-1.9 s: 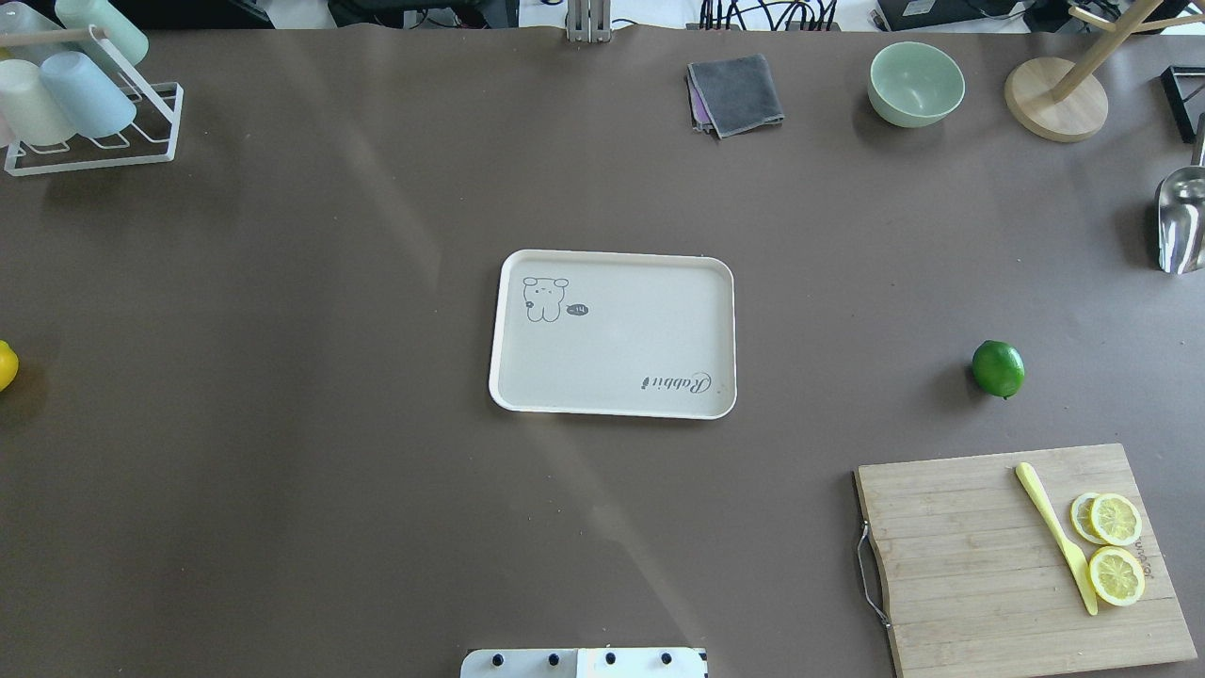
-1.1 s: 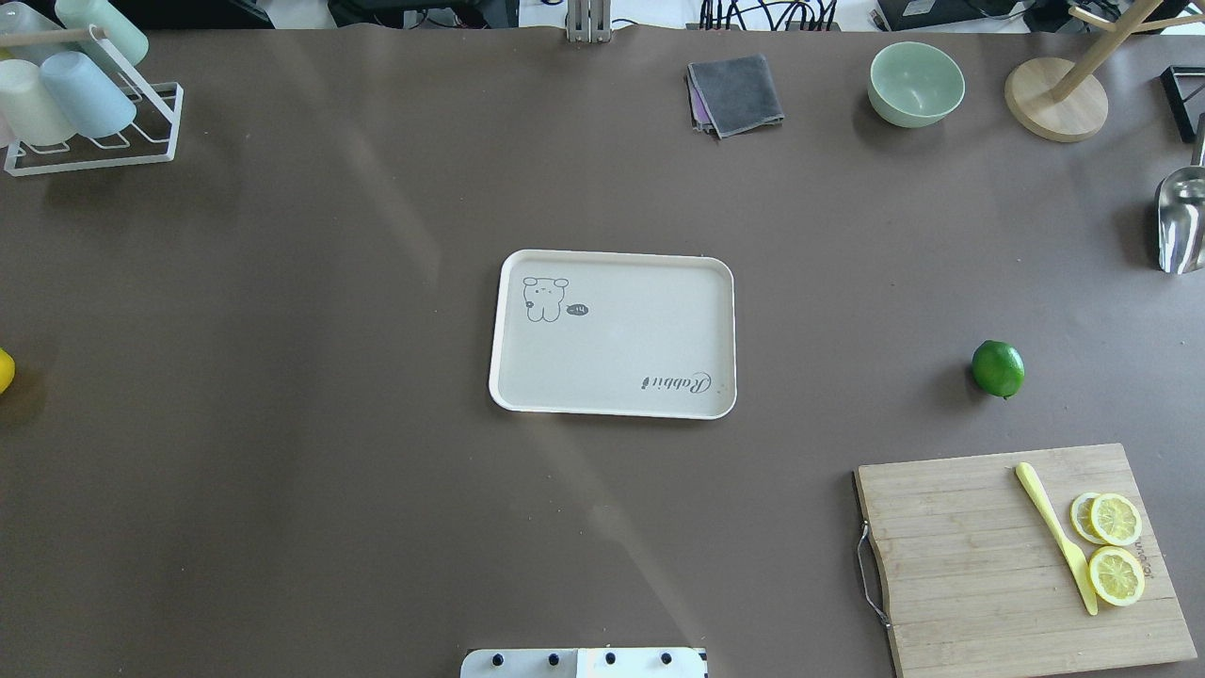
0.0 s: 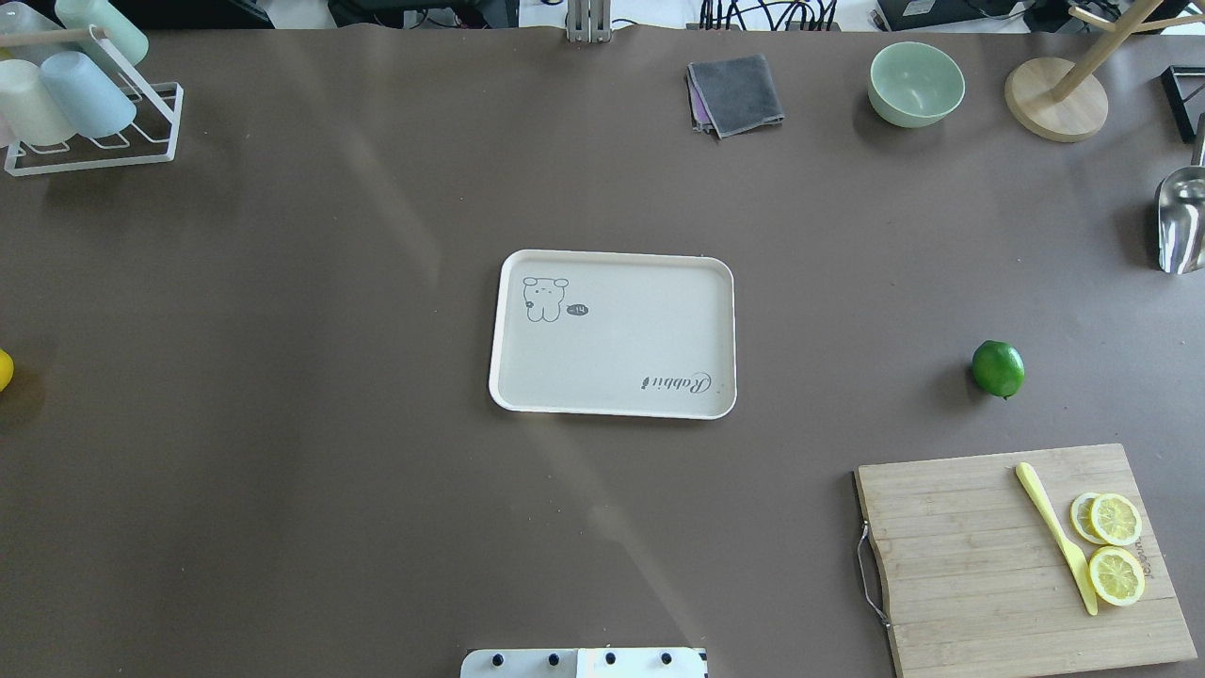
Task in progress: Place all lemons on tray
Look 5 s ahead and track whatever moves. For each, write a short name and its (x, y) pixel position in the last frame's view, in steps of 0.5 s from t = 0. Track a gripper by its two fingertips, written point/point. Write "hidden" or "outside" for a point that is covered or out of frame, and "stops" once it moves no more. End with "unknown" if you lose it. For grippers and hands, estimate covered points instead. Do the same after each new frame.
green lime: (998, 369) (998, 369) (998, 369) (998, 369) (998, 369) (998, 369) (998, 369) (999, 368) (1001, 366) (998, 364) (974, 342)
robot's right gripper: outside outside outside (1142, 249)/(1192, 225) (1053, 268)/(1101, 247) (981, 307)/(1030, 286) (960, 351)/(1012, 335) (981, 376)/(1035, 361) (984, 379)/(1036, 365) (981, 373)/(1011, 364) (961, 351)/(990, 344)

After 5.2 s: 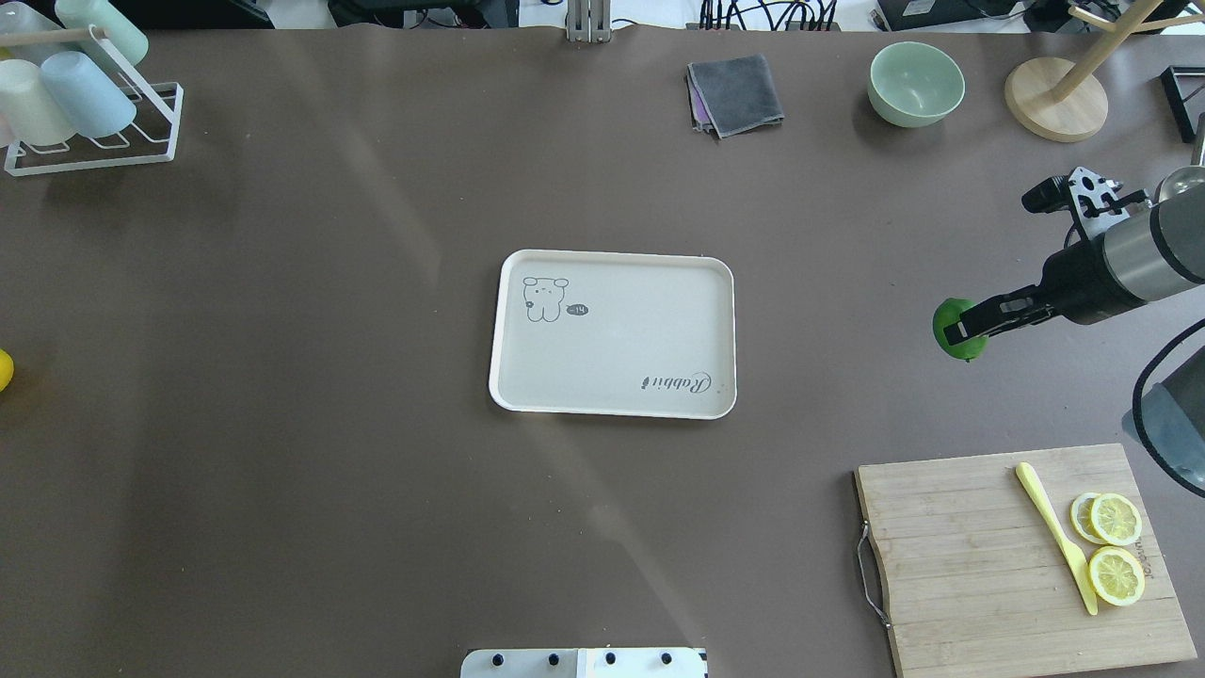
green lime: (960, 328) (911, 299) (840, 287) (806, 290) (792, 290) (765, 299) (731, 311) (709, 325) (694, 329) stops
yellow lemon: (0, 369) (0, 369) (0, 369) (0, 369) (0, 369) (0, 369) (5, 368) (30, 350) (130, 292) (315, 243) (431, 264)
robot's left gripper: outside outside outside outside outside outside outside (15, 334)/(40, 353) (134, 262)/(167, 261) (302, 241)/(342, 229) (409, 260)/(453, 250)
robot's right gripper: (945, 338)/(975, 331) (887, 297)/(918, 294) (822, 293)/(855, 292) (786, 296)/(820, 295) (768, 296)/(803, 295) (751, 306)/(785, 304) (711, 316)/(746, 315) (687, 334)/(724, 332) (673, 334)/(709, 332) (668, 327)/(703, 326) (653, 305)/(706, 306)

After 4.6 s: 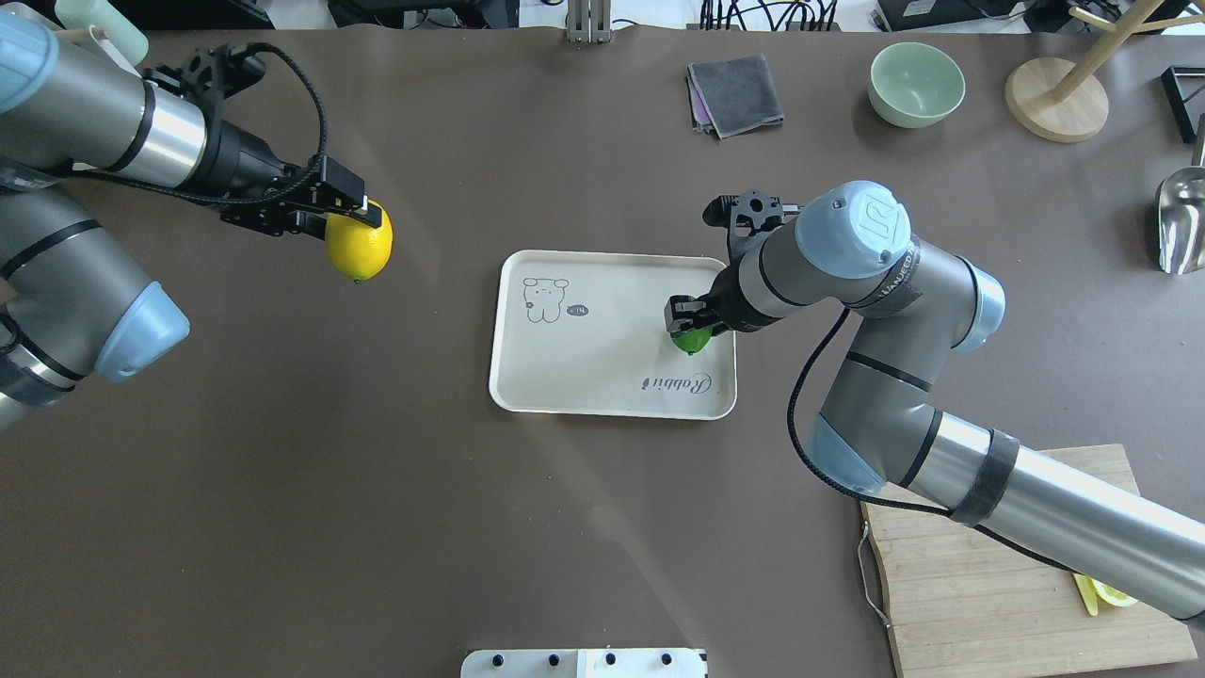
yellow lemon: (358, 241) (458, 272) (522, 299) (547, 306) stops
robot's left gripper: (338, 240)/(379, 228) (434, 270)/(479, 260) (512, 304)/(557, 294) (521, 308)/(565, 300) (471, 274)/(538, 270) (339, 224)/(406, 234) (122, 219)/(193, 233) outside outside outside outside
robot's right gripper: (671, 328)/(706, 327) (650, 287)/(714, 289) (700, 199)/(763, 209) (822, 123)/(880, 137) (935, 86)/(990, 98) (1076, 109)/(1142, 96) (1161, 128)/outside outside outside outside outside

